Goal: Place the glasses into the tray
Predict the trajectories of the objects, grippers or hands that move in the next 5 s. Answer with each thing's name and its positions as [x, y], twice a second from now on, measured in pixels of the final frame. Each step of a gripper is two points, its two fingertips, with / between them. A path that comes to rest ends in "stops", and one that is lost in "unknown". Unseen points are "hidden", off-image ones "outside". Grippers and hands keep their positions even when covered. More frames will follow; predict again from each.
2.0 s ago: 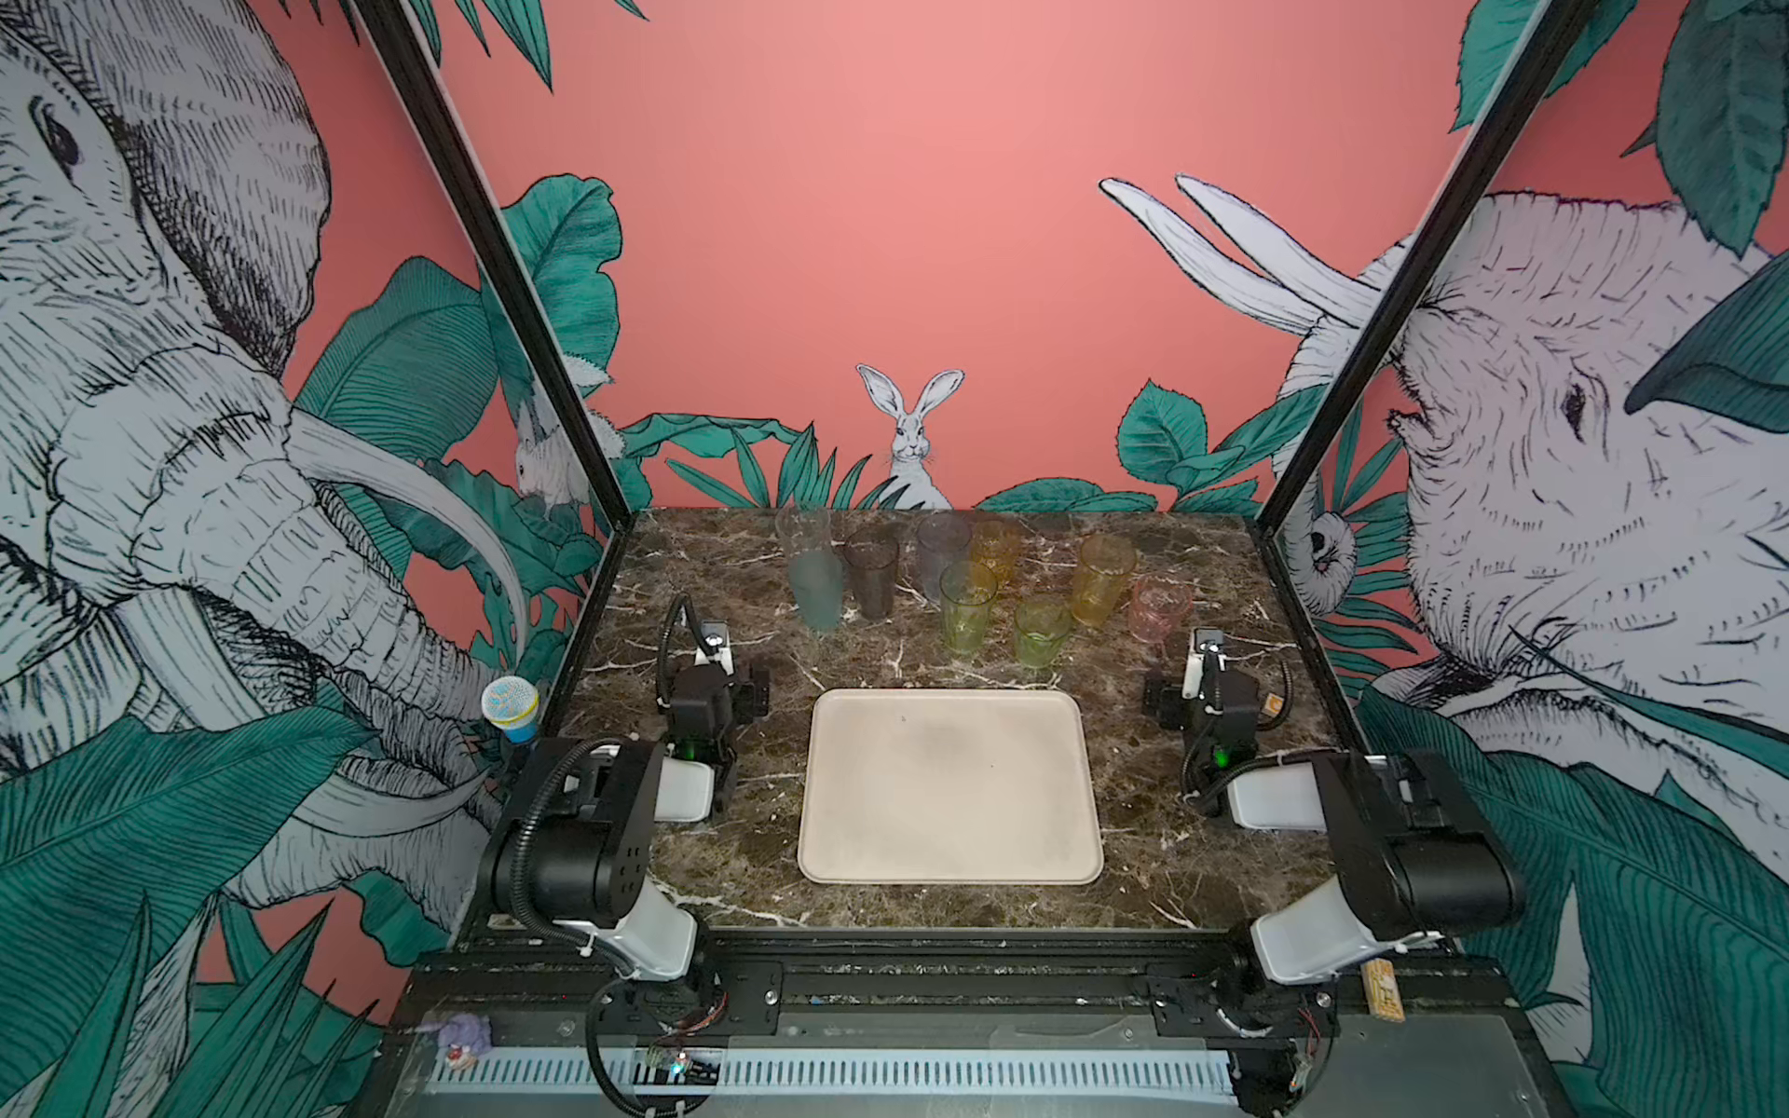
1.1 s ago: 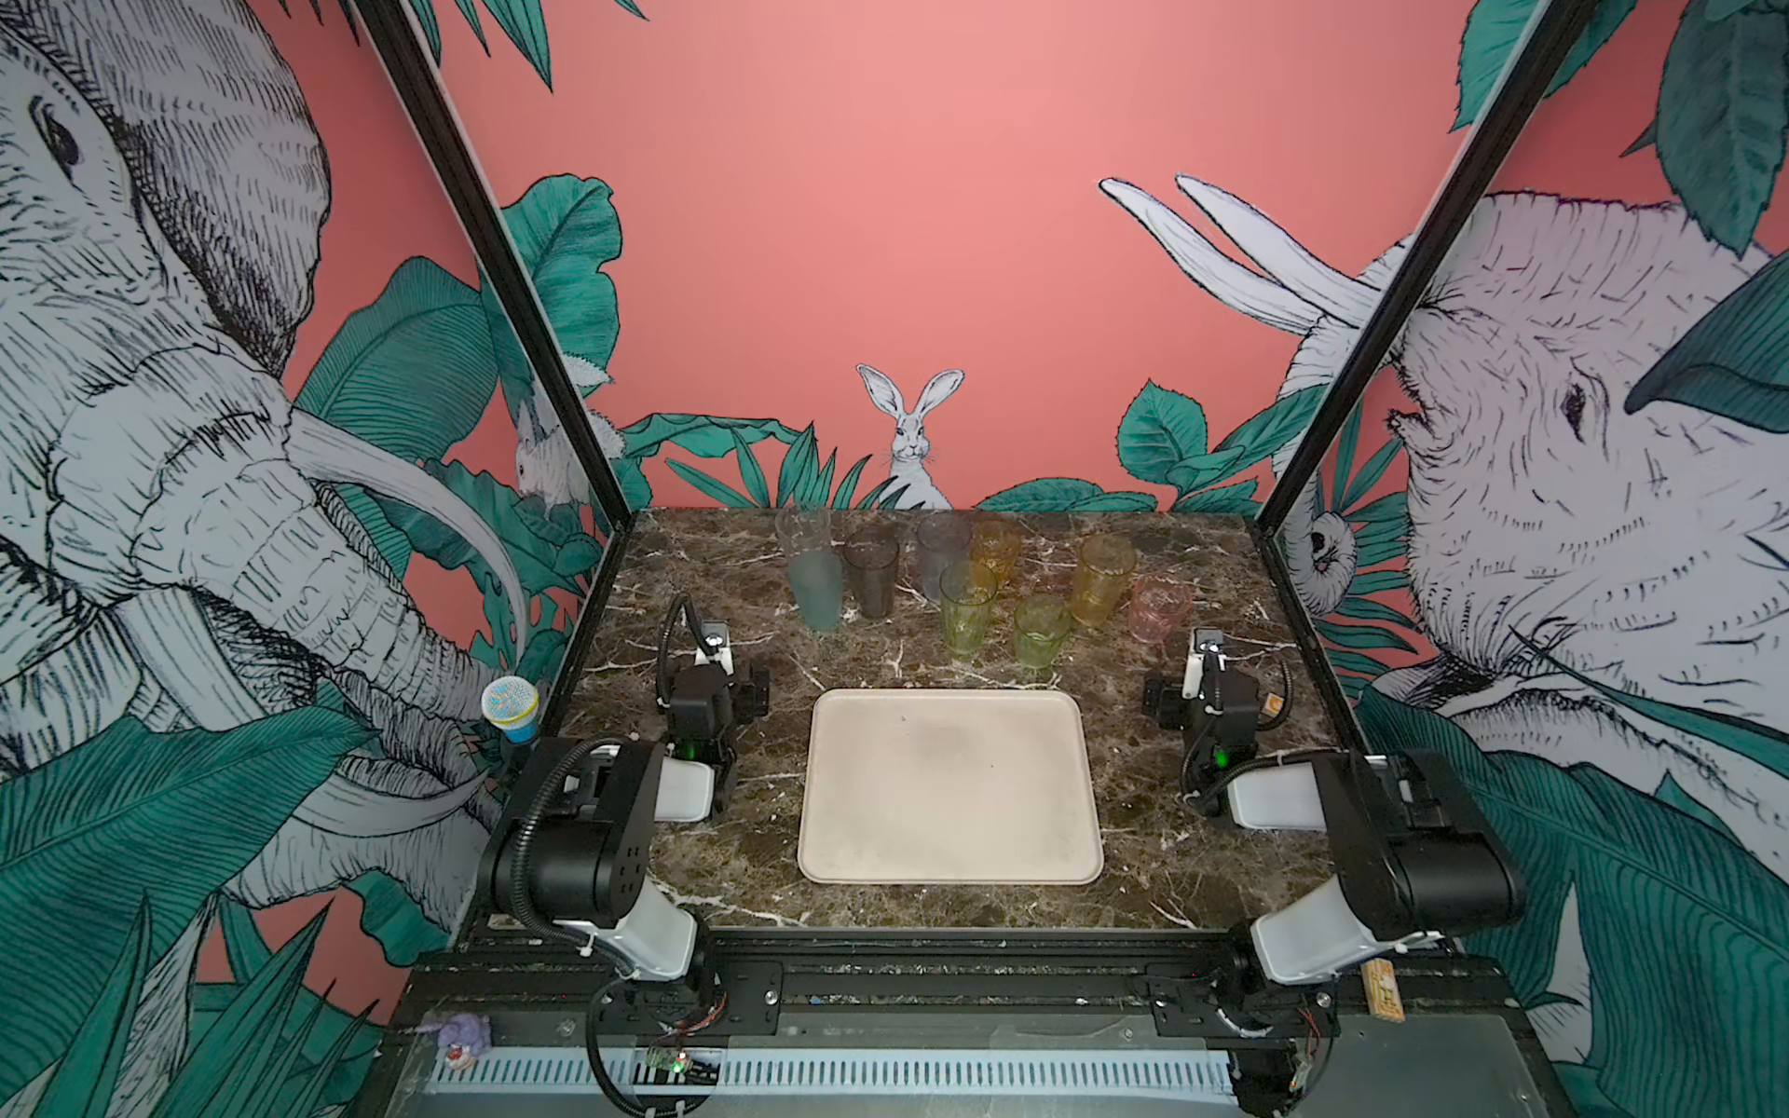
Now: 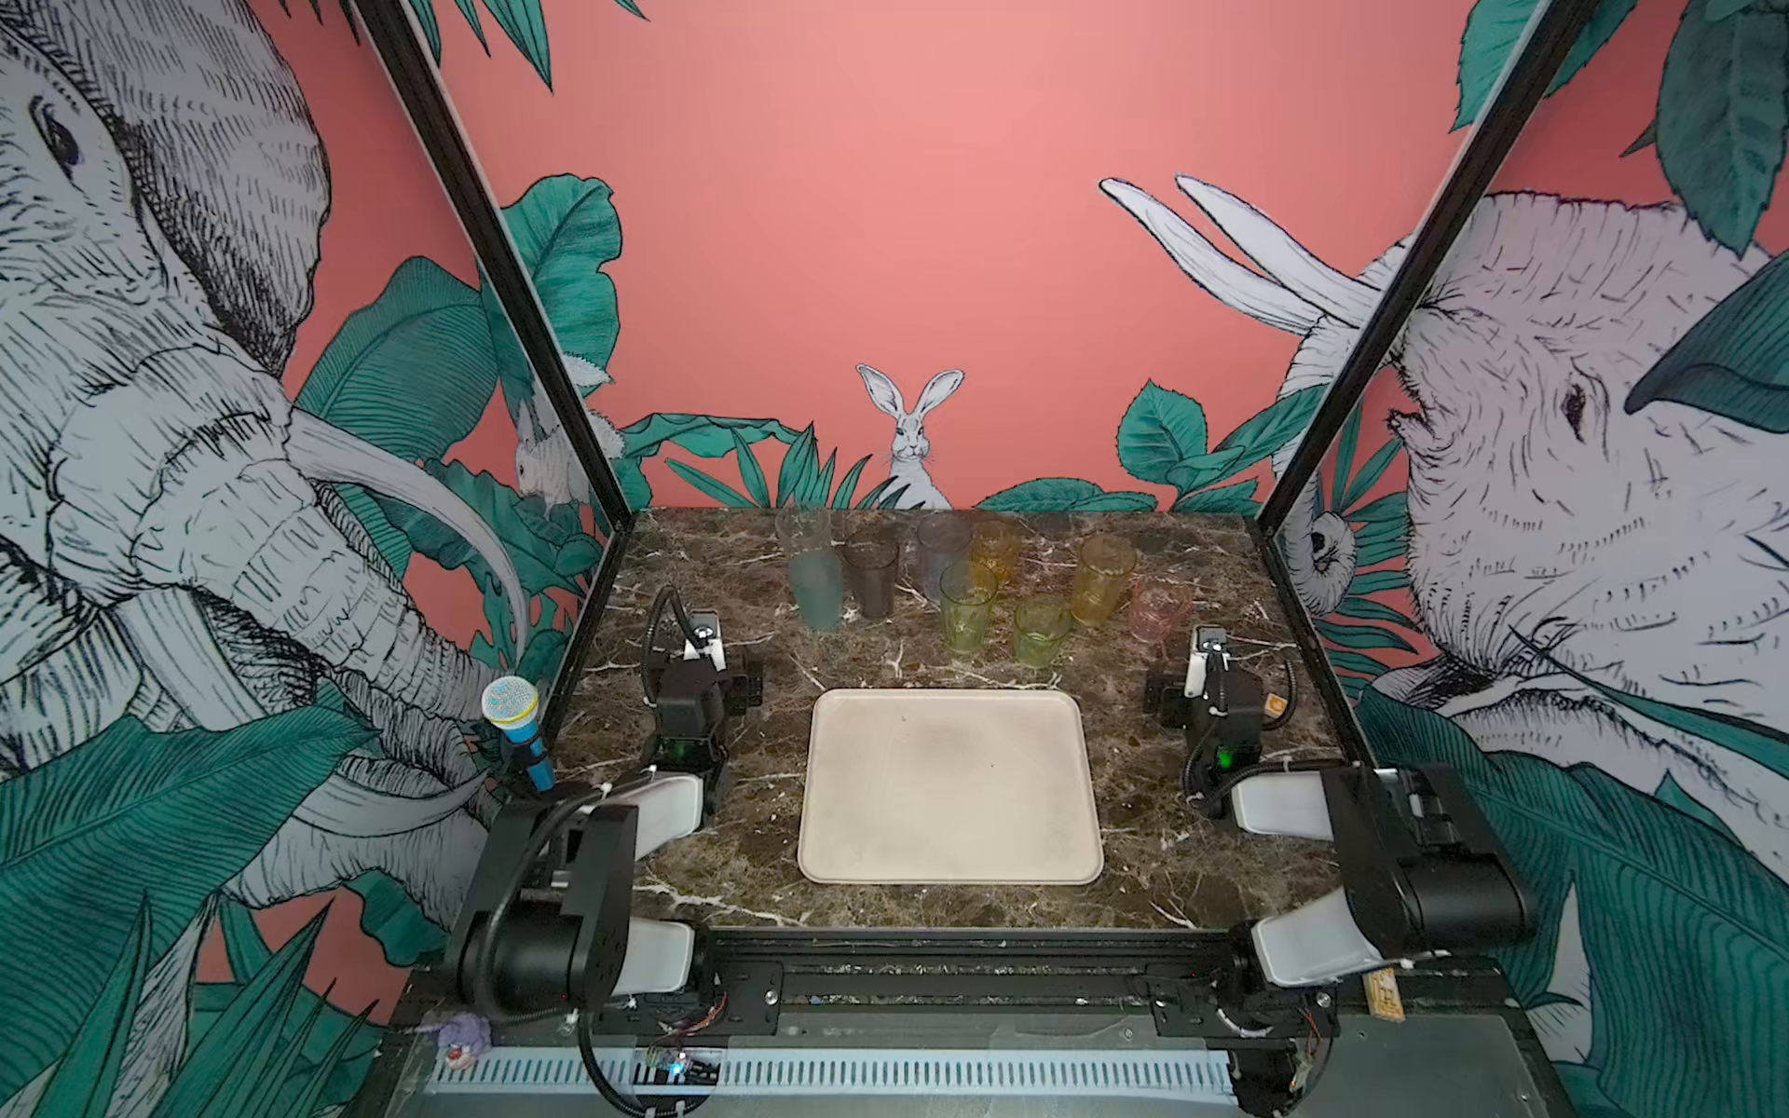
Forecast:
left gripper: [688, 651]/[752, 654] [685, 626]/[749, 629] [708, 635]/[758, 650] [780, 698]/[805, 726] [812, 755]/[818, 790] [818, 767]/[820, 804] [821, 768]/[824, 805] [833, 766]/[836, 803] [822, 697]/[827, 735] [794, 579]/[813, 611] [777, 531]/[808, 556]
right gripper: [1152, 674]/[1210, 668] [1166, 634]/[1208, 609] [1096, 641]/[1145, 626] [1064, 692]/[1049, 658] [1053, 707]/[1020, 667] [1051, 707]/[1019, 668] [1051, 707]/[1021, 668] [1053, 707]/[1023, 668] [1049, 718]/[1019, 677] [1035, 712]/[1009, 668] [1032, 718]/[1009, 674]

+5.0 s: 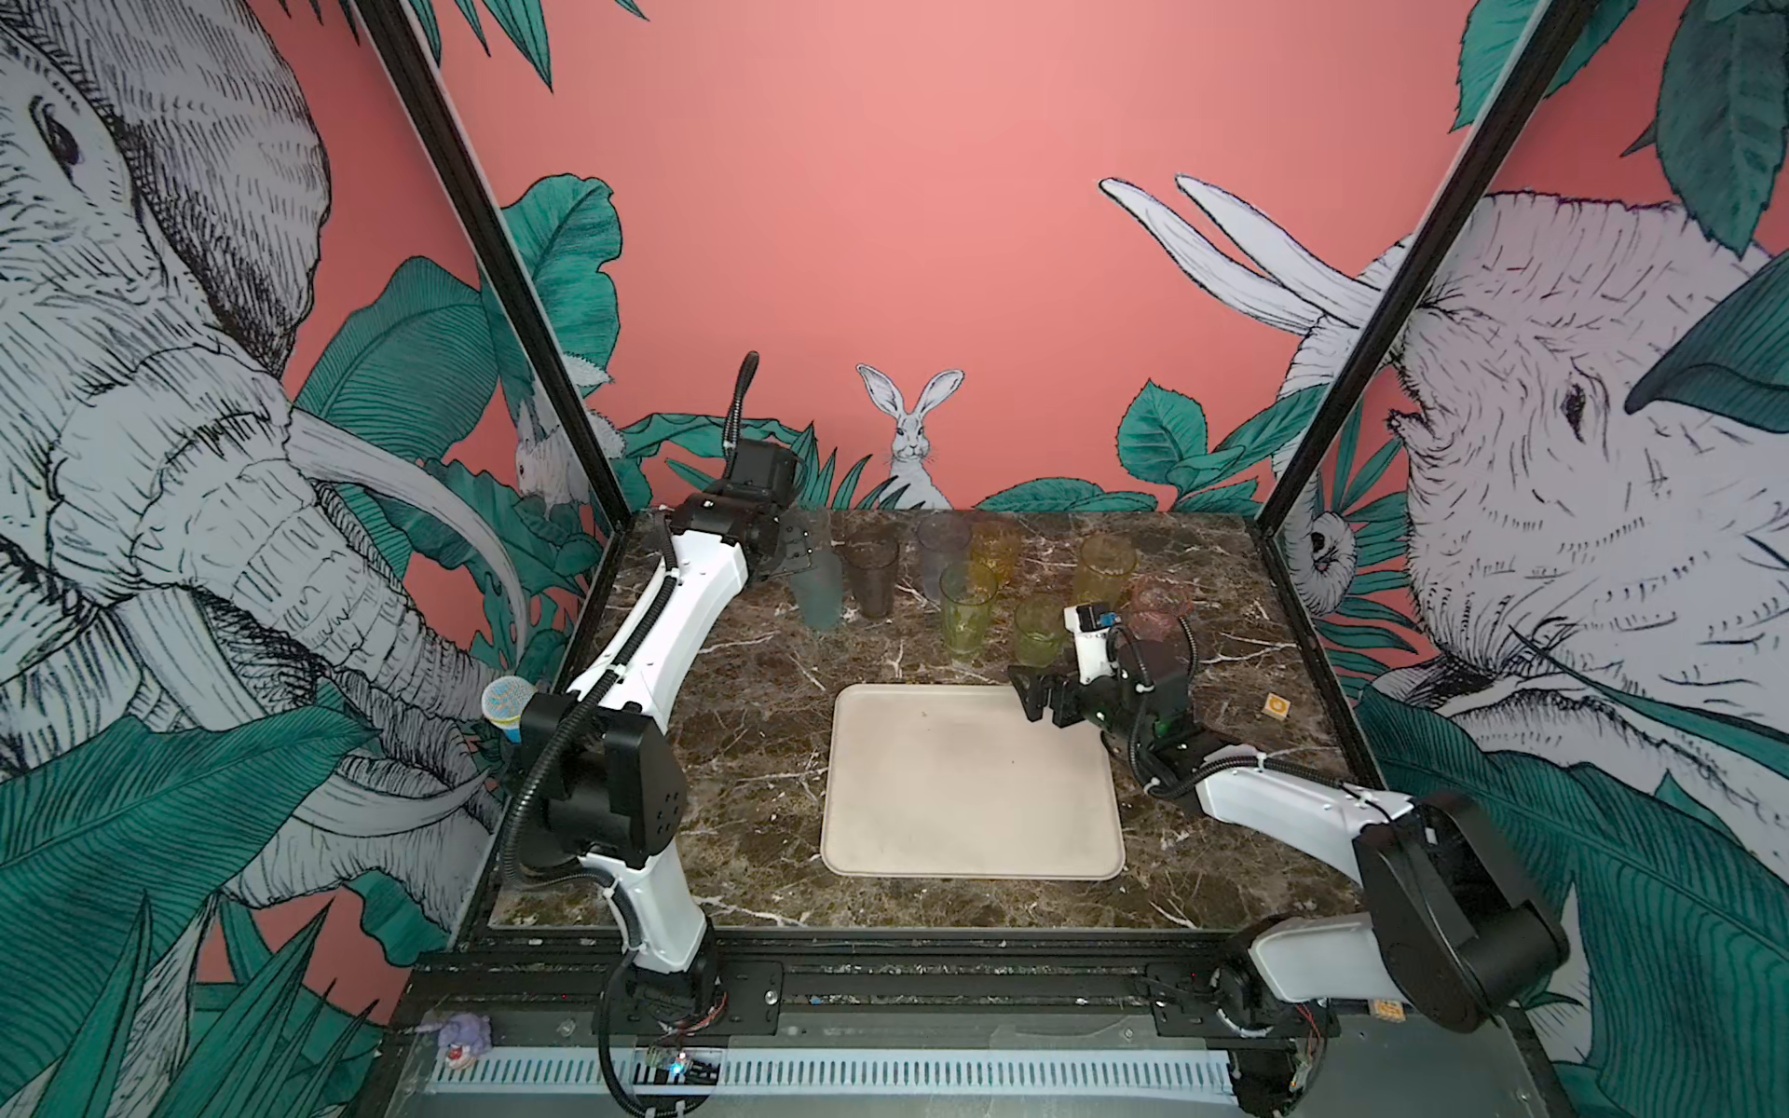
clear glass: [802, 548] [802, 548] [802, 548] [802, 548] [802, 548] [802, 548] [808, 545] [797, 523] [775, 513] [759, 554] [770, 607]
left gripper: [777, 531]/[808, 556] [766, 523]/[800, 539] [769, 509]/[805, 520] [780, 511]/[808, 520] [783, 516]/[805, 524] [786, 520]/[802, 528] [788, 520]/[802, 528] [774, 498]/[788, 506] [746, 494]/[760, 504] [727, 537]/[739, 548] [738, 589]/[749, 600]

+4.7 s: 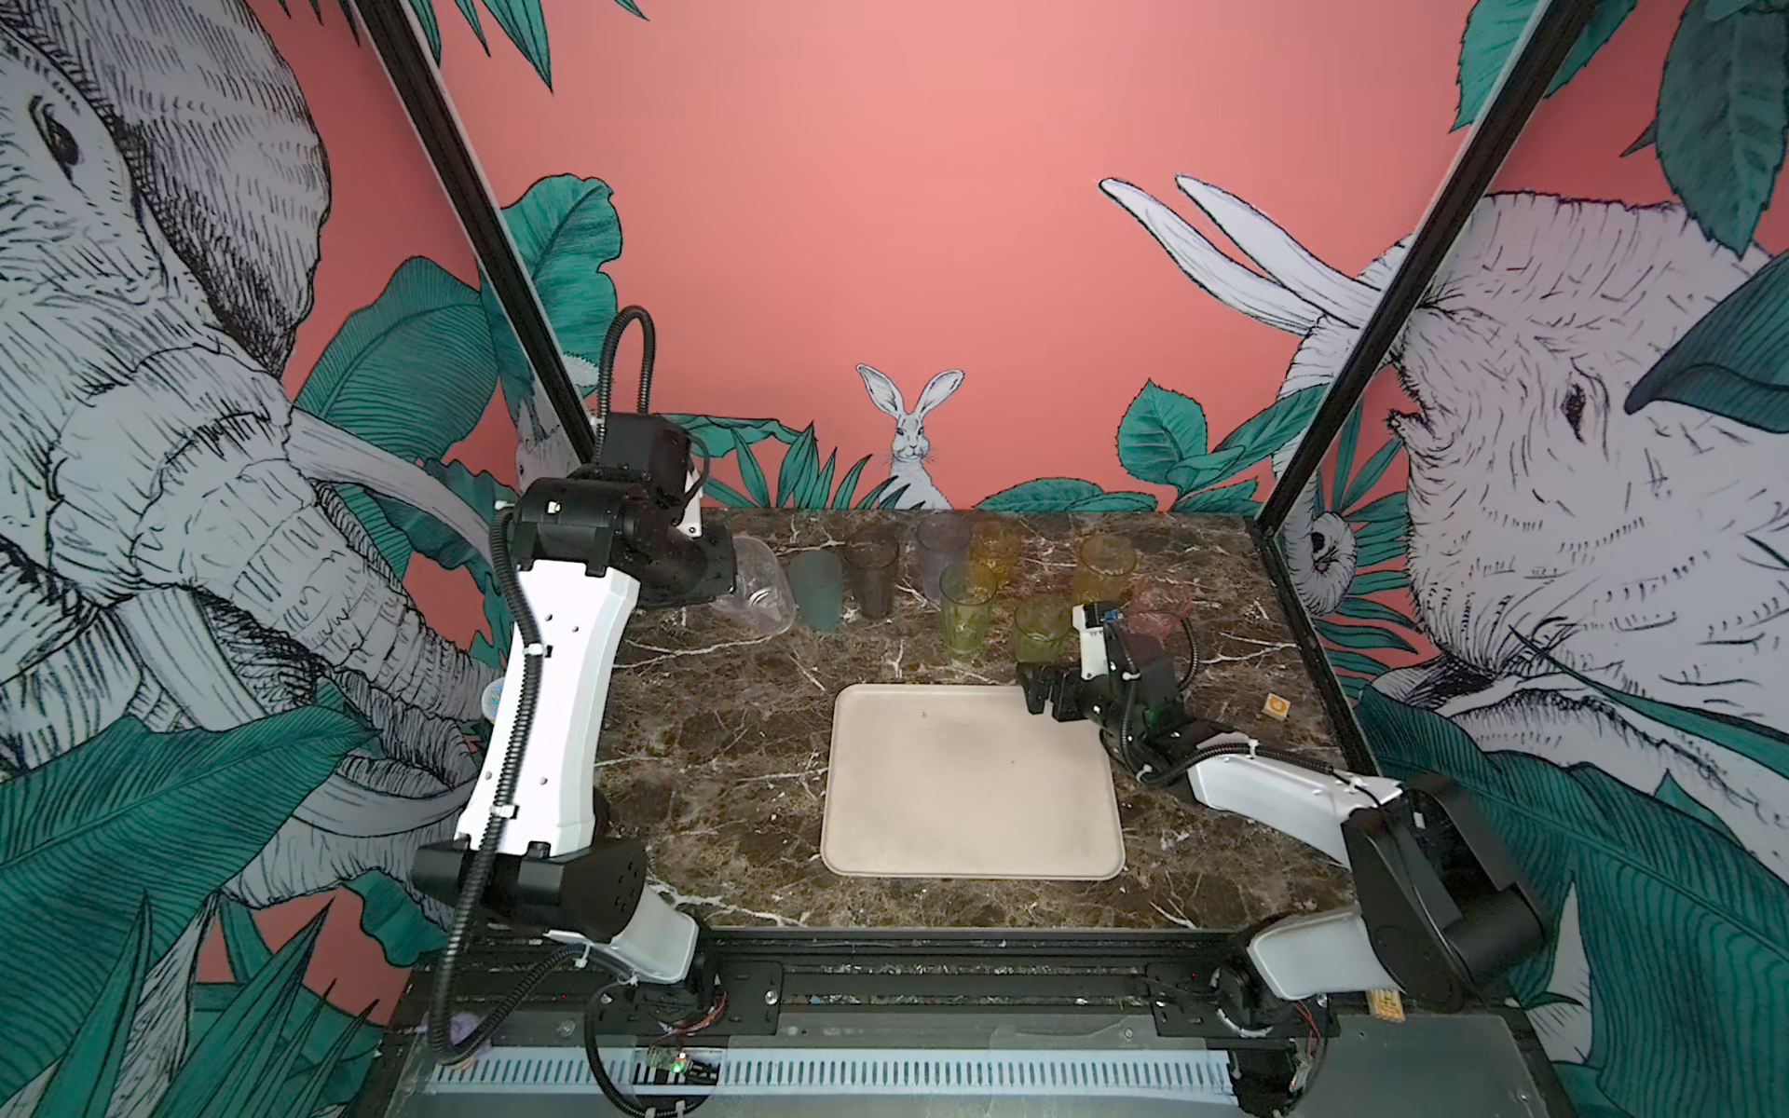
clear glass: [755, 584] [780, 622] [805, 660] [830, 690] [855, 690] stops
left gripper: [721, 567]/[732, 579] [749, 603]/[760, 614] [777, 639]/[788, 648] [805, 668]/[817, 676] [833, 668]/[847, 674] [836, 662]/[851, 668] [839, 662]/[858, 665] [827, 665]/[864, 668] [822, 660]/[861, 660] [804, 613]/[851, 614] [813, 562]/[859, 563]

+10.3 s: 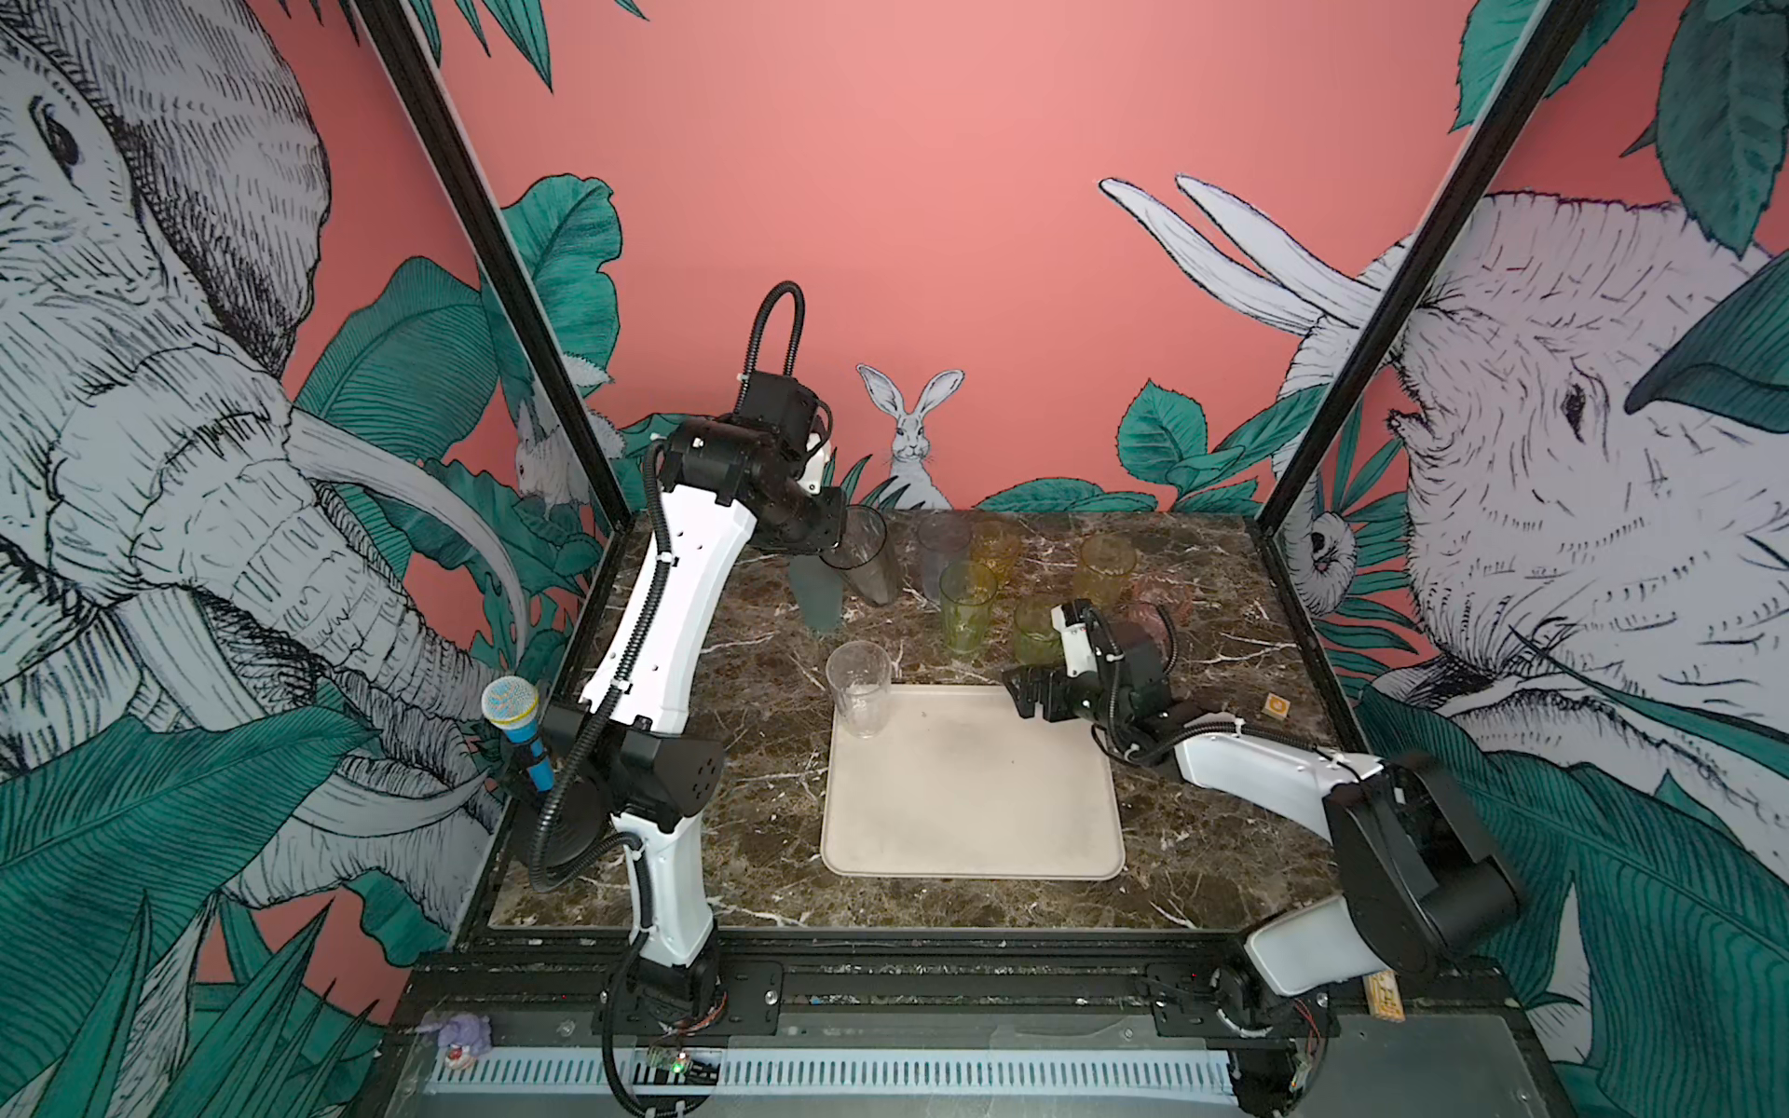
dark smoky glass: [861, 553] [853, 584] [855, 620] [854, 681] [853, 741] [862, 760] [874, 763] [870, 762] [867, 760] [867, 752] [855, 743]
left gripper: [825, 531]/[839, 537] [813, 559]/[827, 567] [811, 595]/[825, 604] [818, 658]/[832, 665] [826, 721]/[840, 727] [842, 740]/[856, 744] [858, 746]/[872, 749] [857, 746]/[872, 749] [855, 746]/[872, 749] [853, 741]/[869, 743] [841, 732]/[858, 735]

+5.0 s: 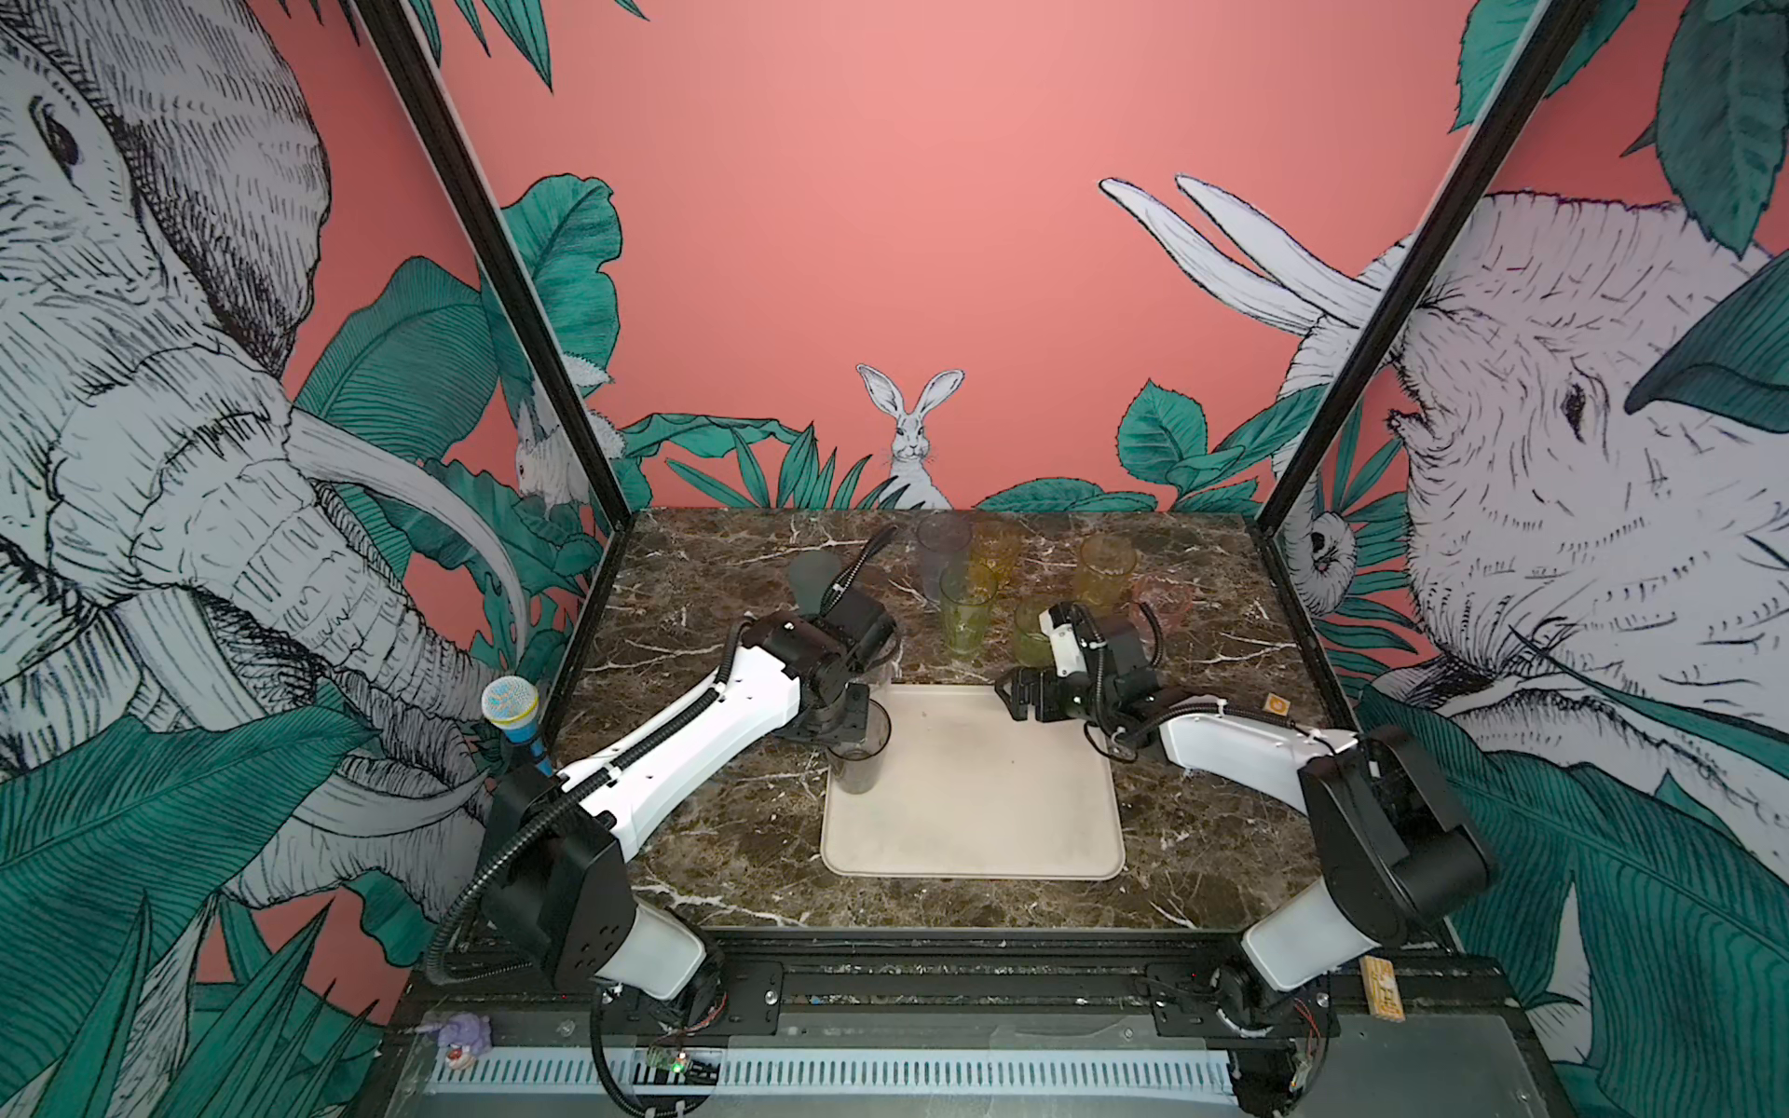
left gripper: [841, 732]/[858, 735] [841, 733]/[866, 735] [832, 725]/[869, 725] [823, 698]/[867, 698] [810, 652]/[858, 653] [839, 590]/[886, 590] [875, 553]/[922, 553] [897, 551]/[942, 548] stops

